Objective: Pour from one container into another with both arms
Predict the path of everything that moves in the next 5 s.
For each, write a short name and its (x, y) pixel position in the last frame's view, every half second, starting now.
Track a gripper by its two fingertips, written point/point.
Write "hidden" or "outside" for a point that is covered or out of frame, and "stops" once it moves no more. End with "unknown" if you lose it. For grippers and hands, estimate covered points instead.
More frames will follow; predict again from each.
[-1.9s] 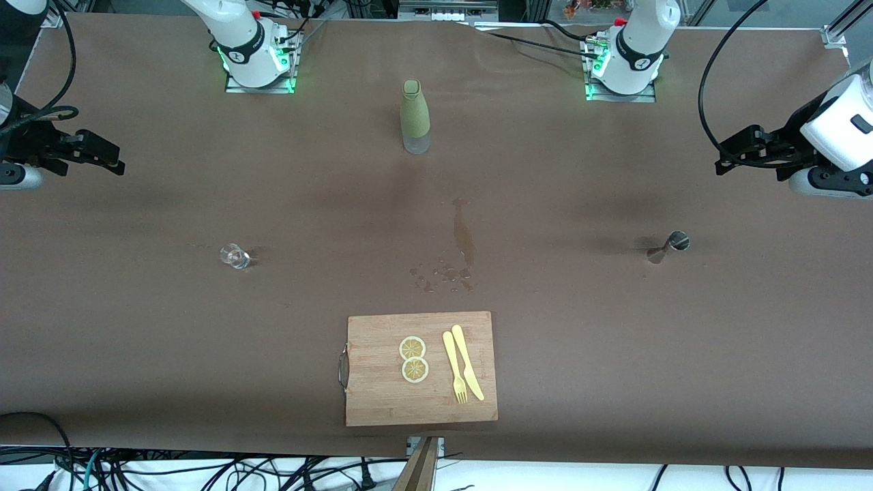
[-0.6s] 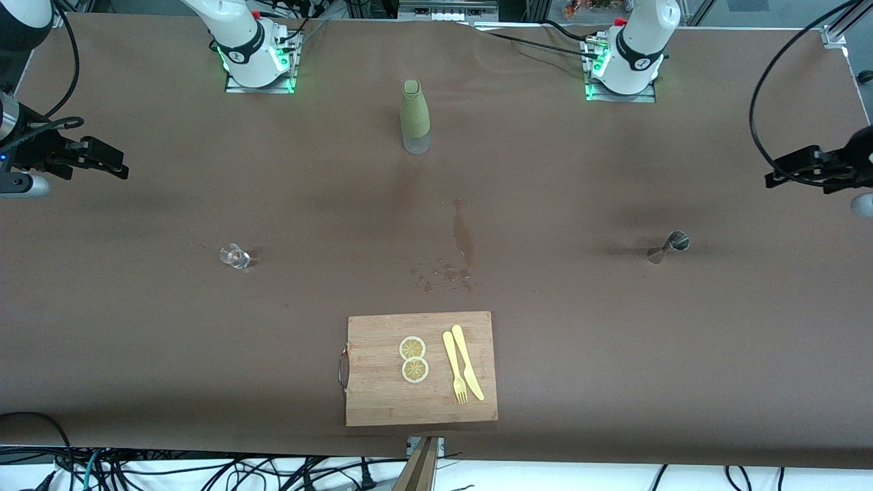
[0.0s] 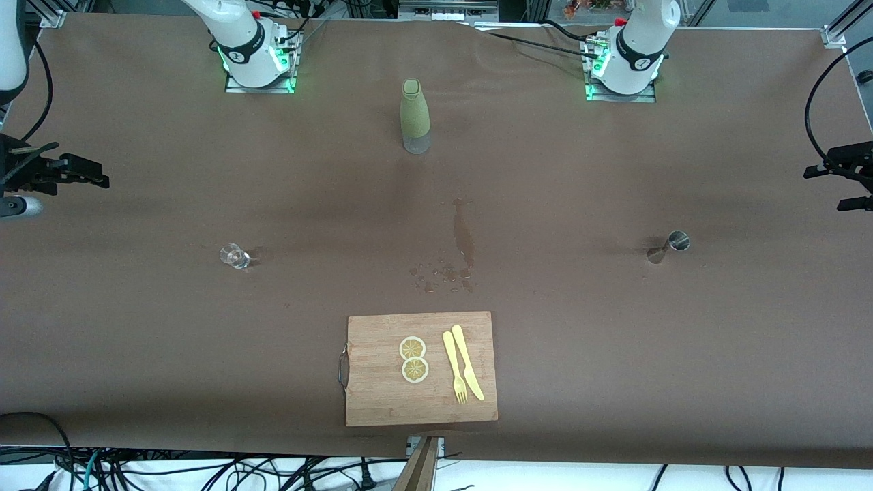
small clear glass cup: (236, 256) (236, 256) (236, 256) (236, 256) (236, 256) (236, 256) (236, 256) (235, 256) (234, 255) (234, 259) (239, 276)
metal jigger: (668, 247) (668, 247) (668, 247) (668, 247) (668, 247) (668, 247) (668, 247) (667, 246) (666, 245) (655, 246) (609, 252)
robot's left gripper: (806, 175)/(837, 204) (778, 185)/(785, 222) (724, 198)/(726, 235) (686, 216)/(691, 251) (662, 226)/(668, 260) (662, 229)/(668, 263) (659, 229)/(664, 263) (660, 231)/(665, 262) (657, 242)/(659, 250) (655, 243)/(656, 250) (611, 244)/(610, 251)
robot's right gripper: (57, 190)/(105, 184) (94, 221)/(121, 197) (134, 249)/(145, 212) (168, 272)/(175, 234) (197, 281)/(209, 247) (219, 271)/(230, 238) (232, 276)/(244, 243) (240, 276)/(251, 245) (249, 266)/(253, 258) (249, 268)/(252, 261) (253, 285)/(256, 278)

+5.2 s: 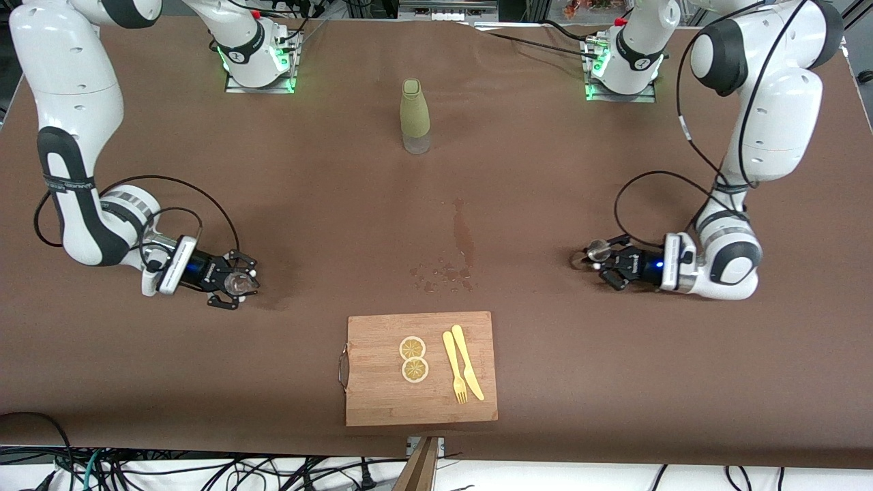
small clear glass cup: (241, 282) (289, 296) (331, 288) (371, 268) (411, 247) (409, 250) (406, 252) (406, 251) (416, 243) stops
metal jigger: (591, 255) (511, 260) (472, 259) (456, 256) (439, 252) stops
robot's left gripper: (582, 252)/(581, 260) (505, 264)/(504, 272) (458, 251)/(456, 259) (444, 248)/(442, 256) (434, 245)/(432, 253) stops
robot's right gripper: (262, 295)/(264, 289) (304, 316)/(307, 310) (351, 308)/(356, 302) (407, 277)/(412, 271) (430, 264)/(433, 258) (417, 273)/(420, 268) (420, 271)/(423, 265) (412, 275)/(415, 270) (419, 267)/(422, 262) stops

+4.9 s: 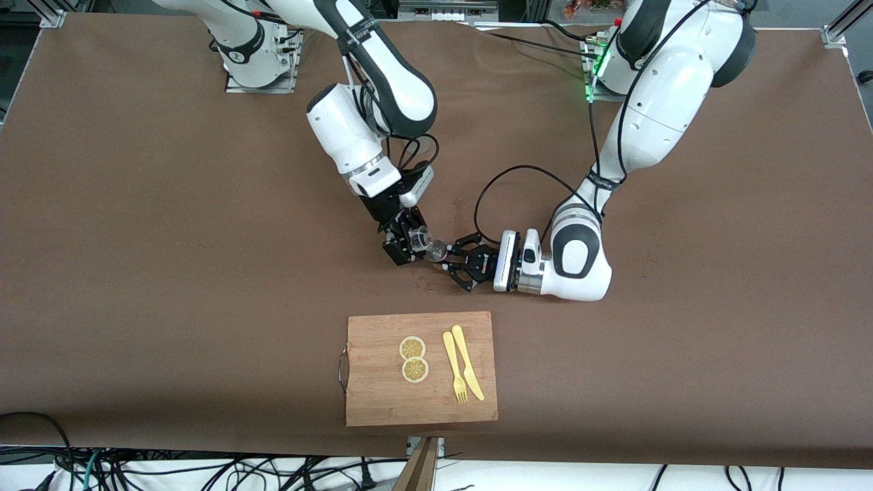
small clear glass cup: (420, 240) (420, 240) (421, 242) (412, 252) (383, 267) (325, 281) (277, 281) (272, 274) (270, 267) stops
metal jigger: (436, 254) (436, 254) (437, 254) (443, 258) (469, 268) (552, 282) (623, 274) (655, 256) (676, 242) stops
robot's left gripper: (433, 252)/(432, 260) (433, 252)/(432, 260) (434, 252)/(432, 261) (438, 256)/(436, 264) (461, 266)/(460, 275) (546, 282)/(545, 291) (617, 273)/(617, 281) (653, 255)/(653, 262) (668, 242)/(668, 249) (667, 238)/(667, 249) (691, 233)/(693, 265)
robot's right gripper: (421, 267)/(424, 262) (421, 268)/(424, 263) (424, 266)/(428, 261) (421, 274)/(425, 268) (398, 290)/(403, 283) (344, 300)/(348, 292) (301, 293)/(303, 285) (287, 283)/(289, 276) (291, 275)/(292, 268) (286, 278)/(289, 258) (272, 278)/(275, 243)

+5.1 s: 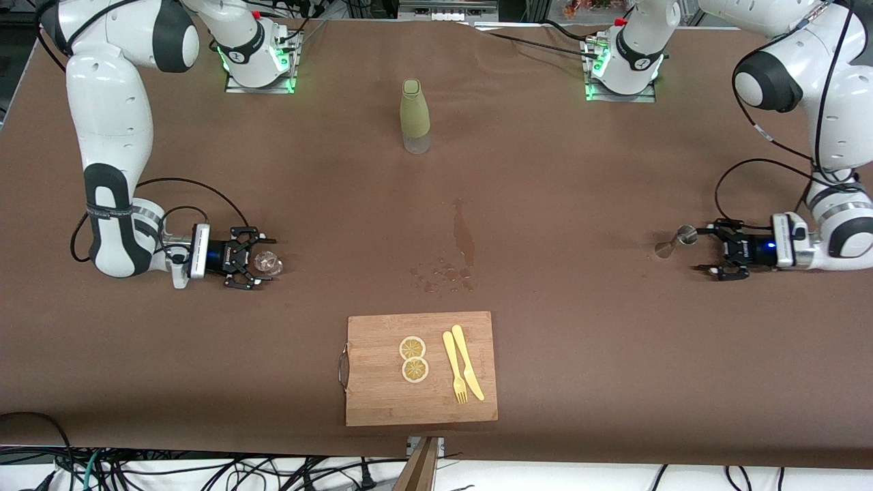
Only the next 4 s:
robot's left gripper: (698, 234)/(700, 267) (749, 233)/(748, 270) (750, 232)/(764, 266) (772, 254)/(809, 295) (805, 241)/(863, 262) (781, 209)/(842, 217) (761, 195)/(823, 204) (753, 199)/(813, 207) (757, 193)/(817, 198)
robot's right gripper: (272, 277)/(275, 243) (271, 269)/(273, 234) (262, 264)/(263, 229) (227, 267)/(230, 231) (176, 258)/(186, 224) (131, 237)/(154, 209) (91, 209)/(134, 193) (87, 177)/(139, 176) (55, 173)/(105, 175)

